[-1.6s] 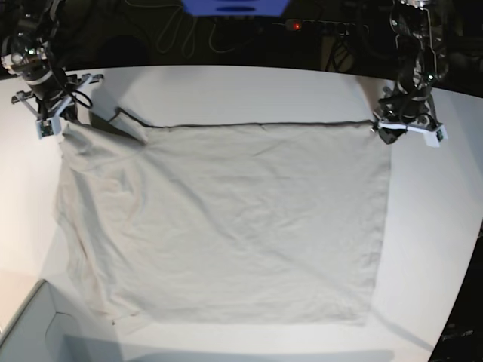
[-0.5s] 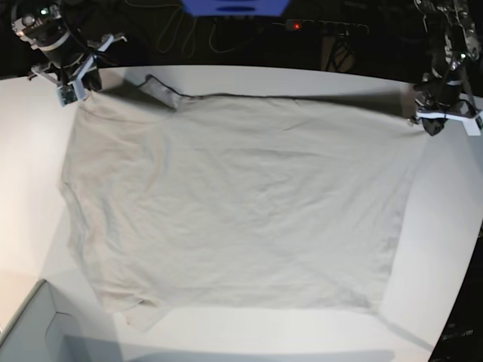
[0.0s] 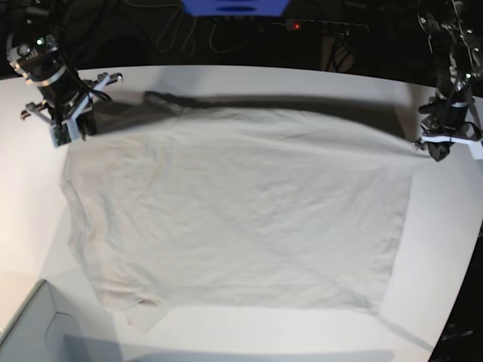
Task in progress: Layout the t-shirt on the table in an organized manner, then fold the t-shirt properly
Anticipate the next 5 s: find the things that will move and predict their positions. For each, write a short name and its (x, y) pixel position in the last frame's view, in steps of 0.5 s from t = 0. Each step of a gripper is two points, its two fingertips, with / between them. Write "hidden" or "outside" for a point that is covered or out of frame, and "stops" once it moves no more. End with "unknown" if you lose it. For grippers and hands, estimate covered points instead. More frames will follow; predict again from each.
light grey t-shirt: (235, 207) (238, 223) (241, 238) (240, 245) (240, 245) (240, 245) (240, 245) (240, 245) (240, 244) (240, 241) (239, 240)
robot's left gripper: (438, 156)/(438, 156) (431, 199)/(431, 200) (425, 222)/(424, 223) (421, 239)/(421, 239) (419, 237)/(419, 238) (432, 230)/(409, 252) (419, 188)/(398, 209) (409, 193)/(407, 194) (409, 189)/(408, 189) (410, 183)/(409, 184) (410, 182)/(409, 182)
robot's right gripper: (93, 130)/(92, 131) (94, 198)/(93, 199) (102, 227)/(101, 228) (106, 257)/(105, 257) (109, 253)/(108, 253) (109, 238)/(83, 243) (99, 191)/(74, 196) (85, 179)/(60, 184) (90, 176)/(66, 179) (92, 191)/(70, 192) (85, 190)/(82, 190)

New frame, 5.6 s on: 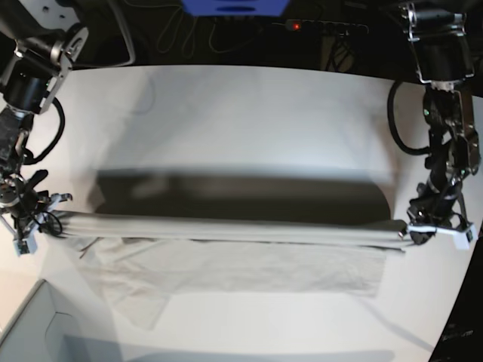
light grey t-shirt: (229, 240) (227, 231) (225, 221) (223, 210) (223, 196) (222, 183) (223, 169) (225, 157) stops
robot's left gripper: (420, 237)/(419, 237) (421, 240)/(420, 241) (425, 194)/(424, 195) (427, 195)/(427, 196) (422, 166)/(421, 166) (410, 121)/(409, 122) (428, 108)/(427, 109) (427, 105)/(427, 105) (424, 99)/(423, 100) (436, 93)/(422, 106) (443, 113)/(429, 128)
robot's right gripper: (49, 226)/(47, 226) (49, 226)/(47, 226) (57, 188)/(54, 188) (42, 222)/(39, 222) (59, 163)/(56, 163) (69, 111)/(66, 111) (65, 105)/(62, 106) (67, 91)/(64, 91) (72, 94)/(54, 98) (57, 105)/(39, 108) (42, 114)/(23, 115)

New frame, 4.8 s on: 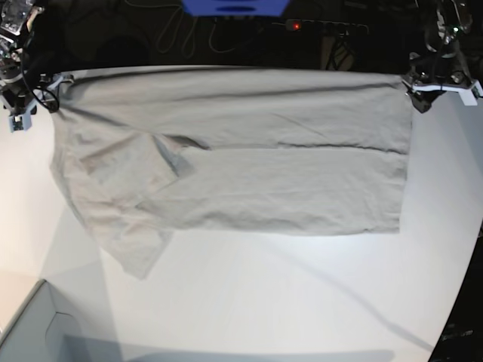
light grey t-shirt: (224, 153) (224, 153) (224, 153) (224, 153) (224, 153) (224, 153) (224, 153) (224, 153) (227, 154) (223, 154) (224, 142)
robot's left gripper: (436, 95)/(422, 109) (445, 152)/(431, 168) (436, 201)/(423, 217) (423, 216)/(406, 231) (404, 213)/(382, 226) (413, 214)/(392, 226) (407, 213)/(386, 224) (399, 218)/(398, 219) (395, 233)/(394, 233) (390, 225)/(390, 226) (401, 210)/(400, 211)
robot's right gripper: (56, 109)/(37, 111) (62, 177)/(42, 180) (89, 226)/(70, 228) (83, 223)/(63, 220) (89, 216)/(70, 213) (81, 213)/(76, 212) (79, 212)/(78, 212) (79, 213)/(77, 212) (69, 210)/(68, 210) (56, 207)/(54, 207) (56, 184)/(54, 184)

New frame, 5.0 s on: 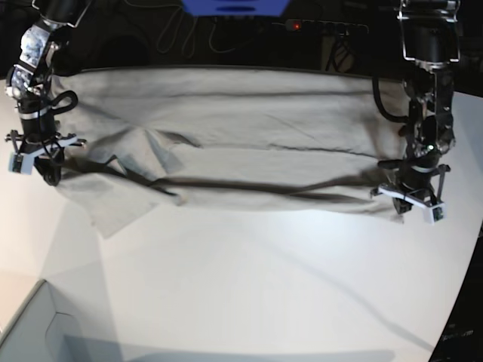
light grey t-shirt: (224, 142) (223, 124) (222, 122) (222, 122) (222, 122) (222, 127) (224, 137) (224, 143) (223, 144) (223, 135) (225, 125)
robot's left gripper: (401, 210)/(400, 211) (411, 183)/(410, 183) (397, 165)/(396, 165) (397, 167)/(396, 167) (397, 168)/(397, 168) (397, 167)/(396, 168) (400, 191)/(399, 191) (401, 220)/(400, 221) (395, 221)/(394, 221) (381, 209)/(380, 210) (399, 191)/(398, 191)
robot's right gripper: (56, 184)/(54, 184) (36, 159)/(35, 159) (58, 126)/(56, 126) (40, 154)/(15, 148) (96, 209)/(71, 211) (107, 204)/(89, 206) (103, 223)/(101, 224) (85, 250)/(83, 250) (71, 237)/(69, 237) (61, 206)/(59, 206) (70, 163)/(68, 163)

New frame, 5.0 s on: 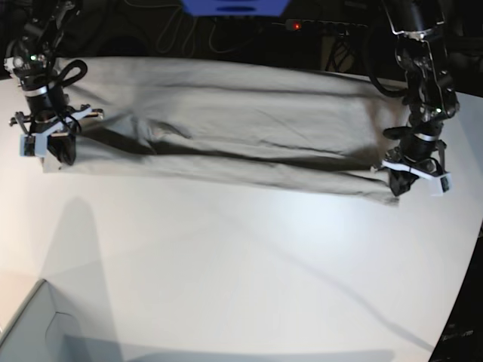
light grey t-shirt: (225, 125) (221, 123) (217, 120) (217, 120) (221, 120) (221, 119) (216, 117) (215, 116) (215, 117) (216, 118) (219, 121)
robot's left gripper: (399, 191)/(398, 191) (400, 188)/(400, 189) (398, 170)/(397, 170) (394, 163)/(393, 163) (400, 174)/(399, 175) (402, 174)/(401, 174) (393, 147)/(393, 147) (408, 133)/(380, 143) (394, 144)/(392, 144) (399, 155)/(398, 155) (384, 179)/(384, 180)
robot's right gripper: (70, 163)/(68, 163) (67, 139)/(65, 139) (85, 118)/(83, 118) (83, 118)/(81, 117) (72, 120)/(70, 120) (63, 124)/(61, 124) (80, 115)/(78, 114) (87, 117)/(85, 117) (94, 118)/(92, 118) (119, 128)/(117, 128) (128, 142)/(126, 142)

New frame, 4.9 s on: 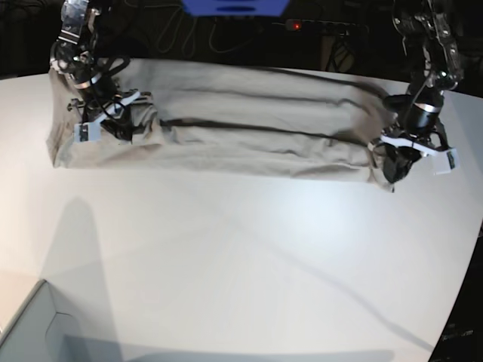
light grey t-shirt: (219, 121) (220, 121) (221, 121) (223, 121) (222, 121) (212, 120) (201, 120) (224, 130) (241, 152) stops
robot's left gripper: (391, 177)/(390, 178) (389, 174)/(389, 174) (414, 155)/(412, 157) (420, 138)/(401, 151) (402, 155)/(401, 156) (404, 167)/(402, 167) (322, 171)/(321, 171) (398, 199)/(397, 199) (434, 197)/(433, 198) stops
robot's right gripper: (129, 138)/(127, 138) (125, 139)/(123, 139) (125, 139)/(123, 139) (125, 139)/(123, 139) (126, 139)/(124, 139) (126, 140)/(124, 140) (126, 141)/(124, 141) (148, 151)/(146, 151) (150, 181)/(149, 181) (128, 162)/(126, 163) (122, 148)/(120, 149)

